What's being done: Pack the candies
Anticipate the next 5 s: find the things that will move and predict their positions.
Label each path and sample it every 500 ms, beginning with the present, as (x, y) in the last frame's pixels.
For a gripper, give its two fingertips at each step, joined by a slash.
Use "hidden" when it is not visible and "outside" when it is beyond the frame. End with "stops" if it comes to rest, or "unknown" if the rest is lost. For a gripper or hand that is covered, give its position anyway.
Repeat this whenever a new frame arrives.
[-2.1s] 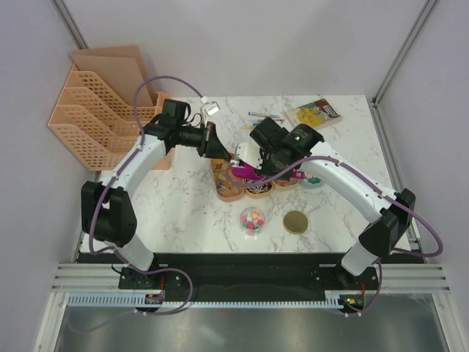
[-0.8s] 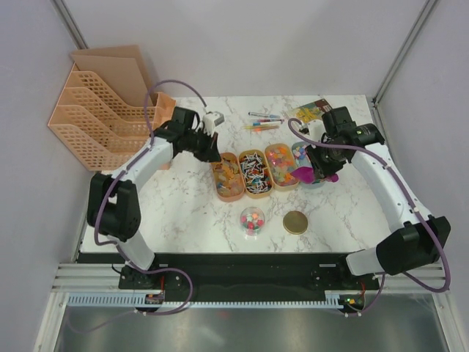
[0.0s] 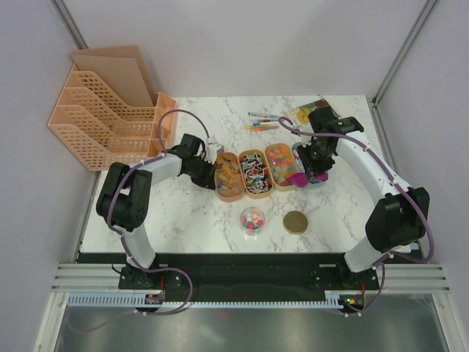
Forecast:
magenta plastic scoop: (305, 179) (304, 178) (304, 178) (297, 175) (294, 172) (293, 170) (292, 168) (292, 167) (292, 166) (293, 165) (296, 164)
peach tray of amber candies: (229, 177) (237, 176) stops
yellow tray of lollipops: (256, 174) (264, 172) stops
blue-grey tray of colourful candies: (309, 165) (318, 163) stops
robot's left gripper: (215, 187)/(215, 187) (224, 187)/(224, 187) (225, 189)/(225, 189) (225, 189)/(226, 189) (225, 188)/(225, 188) (224, 187)/(225, 188) (219, 179)/(226, 184) (202, 165)/(211, 171) (195, 152)/(203, 158) (192, 148)/(201, 154) (189, 139)/(198, 145)
robot's right gripper: (308, 179)/(313, 177) (307, 180)/(312, 177) (307, 184)/(313, 182) (301, 181)/(306, 179) (297, 181)/(302, 179) (296, 181)/(301, 179) (297, 178)/(302, 177) (297, 179)/(302, 177) (297, 179)/(302, 178) (298, 179)/(303, 177) (307, 177)/(311, 173)

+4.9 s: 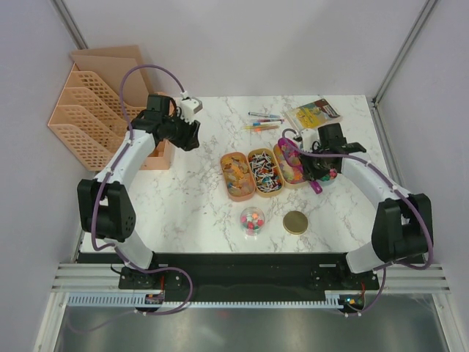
magenta plastic scoop: (297, 161) (293, 185) (284, 205) (283, 208) (281, 207) (282, 201) (282, 196) (278, 184) (263, 165) (272, 159) (289, 174)
robot's left gripper: (190, 139)/(199, 145) (187, 152)/(196, 158) (181, 152)/(191, 158) (179, 152)/(189, 157) (178, 151)/(189, 156) (180, 151)/(190, 156) (184, 149)/(192, 153) (218, 156)/(218, 156) (233, 159)/(233, 159) (241, 157)/(241, 157) (216, 186)/(216, 186)
robot's right gripper: (304, 178)/(309, 175) (312, 194)/(313, 188) (303, 206)/(302, 199) (304, 204)/(302, 197) (301, 199)/(299, 193) (301, 195)/(298, 189) (302, 195)/(299, 188) (295, 188)/(296, 181) (272, 170)/(274, 163) (286, 162)/(289, 156) (304, 180)/(309, 177)

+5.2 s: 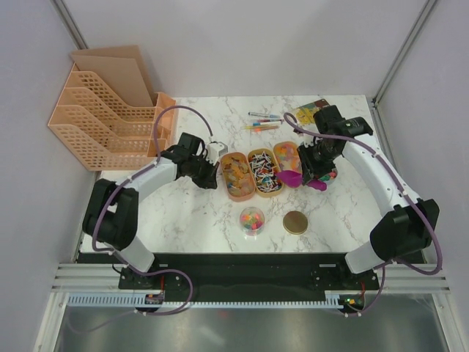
magenta plastic scoop: (298, 180) (299, 181) (305, 180) (308, 182) (298, 178) (296, 175) (292, 175) (287, 176) (286, 175) (285, 174) (289, 167)
peach tray of amber candies: (237, 177) (246, 177) (260, 177) (259, 177) (258, 177) (258, 178) (256, 178) stops
yellow tray of lollipops: (265, 172) (271, 171) (281, 169) stops
tan tray of orange gummies: (291, 166) (297, 163) (306, 158) stops
blue-grey tray of colourful candies: (320, 162) (324, 160) (333, 156) stops
robot's left gripper: (216, 187)/(216, 187) (227, 190)/(227, 190) (245, 190)/(248, 193) (234, 195)/(240, 203) (229, 196)/(236, 205) (228, 195)/(235, 204) (226, 193)/(233, 202) (225, 193)/(232, 202) (223, 192)/(230, 200) (218, 180)/(226, 188) (211, 171)/(219, 179)
robot's right gripper: (304, 183)/(309, 181) (302, 185)/(308, 182) (311, 183)/(316, 180) (315, 184)/(319, 179) (305, 184)/(309, 179) (303, 180)/(307, 177) (295, 179)/(299, 175) (293, 183)/(297, 180) (293, 183)/(297, 180) (293, 186)/(297, 183) (301, 181)/(305, 177)

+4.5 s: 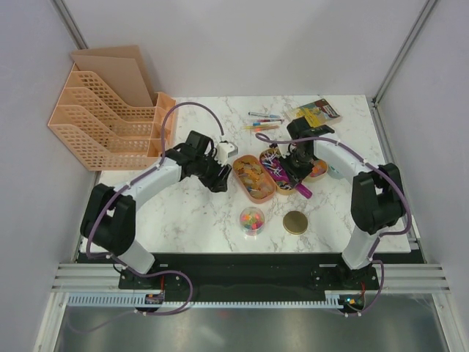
magenta plastic scoop: (285, 175) (289, 167) (287, 186) (284, 211) (281, 213) (280, 212) (278, 210) (277, 205) (269, 178) (265, 161) (274, 157)
robot's left gripper: (219, 181)/(226, 189) (212, 171)/(220, 179) (205, 170)/(213, 177) (190, 169)/(200, 176) (189, 168)/(199, 175) (189, 167)/(200, 174) (189, 166)/(199, 172) (198, 164)/(205, 168) (233, 164)/(233, 164) (239, 163)/(239, 163) (239, 162)/(239, 162)
robot's right gripper: (293, 186)/(297, 183) (300, 182)/(304, 178) (301, 197)/(302, 191) (304, 211)/(303, 204) (299, 210)/(297, 203) (301, 206)/(299, 199) (298, 204)/(296, 198) (302, 202)/(301, 195) (281, 182)/(281, 175) (270, 163)/(272, 156) (288, 154)/(293, 148)

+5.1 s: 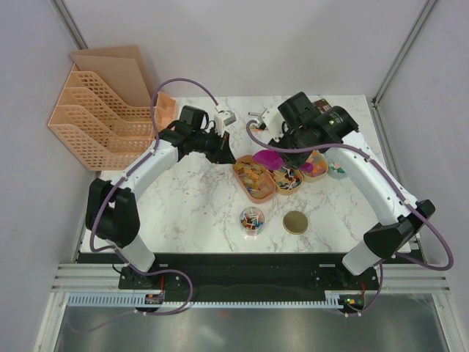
magenta plastic scoop: (278, 161) (277, 183) (281, 187) (279, 184) (274, 181) (270, 180) (265, 182) (261, 180) (257, 180) stops
peach tray of amber candies: (254, 179) (254, 179) (258, 178) (259, 176) (258, 176) (255, 176) (250, 175) (246, 175) stops
robot's left gripper: (235, 162)/(235, 162) (231, 187)/(231, 187) (245, 186)/(245, 186) (236, 189)/(238, 191) (229, 186)/(231, 188) (226, 185)/(228, 187) (223, 184)/(225, 186) (221, 183)/(223, 185) (220, 182)/(222, 184) (216, 180)/(219, 182) (210, 174)/(212, 176)
robot's right gripper: (288, 164)/(292, 159) (284, 187)/(288, 182) (286, 188)/(290, 184) (286, 186)/(290, 182) (281, 185)/(285, 181) (274, 185)/(278, 181) (270, 185)/(273, 181) (264, 187)/(268, 183) stops

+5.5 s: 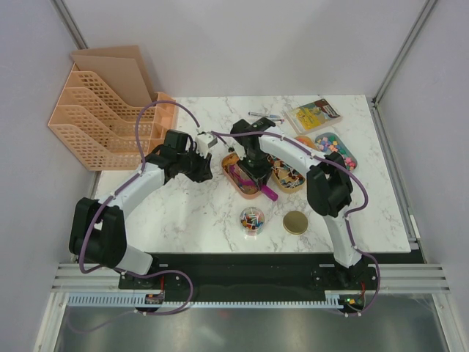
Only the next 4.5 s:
magenta plastic scoop: (251, 180) (250, 177) (261, 176) (279, 183) (283, 199) (282, 207) (278, 207) (277, 208) (312, 197) (352, 191)
robot's left gripper: (210, 175)/(212, 176) (209, 174)/(211, 176) (207, 172)/(210, 173) (202, 169)/(205, 171) (200, 169)/(202, 171) (196, 170)/(199, 172) (196, 171)/(198, 173) (195, 169)/(197, 171) stops
robot's right gripper: (259, 189)/(264, 185) (258, 185)/(262, 181) (269, 186)/(273, 182) (296, 192)/(298, 186) (306, 198)/(306, 192) (303, 201)/(301, 195) (299, 199)/(296, 193) (301, 199)/(297, 193) (340, 200)/(341, 193) (369, 207)/(375, 205)

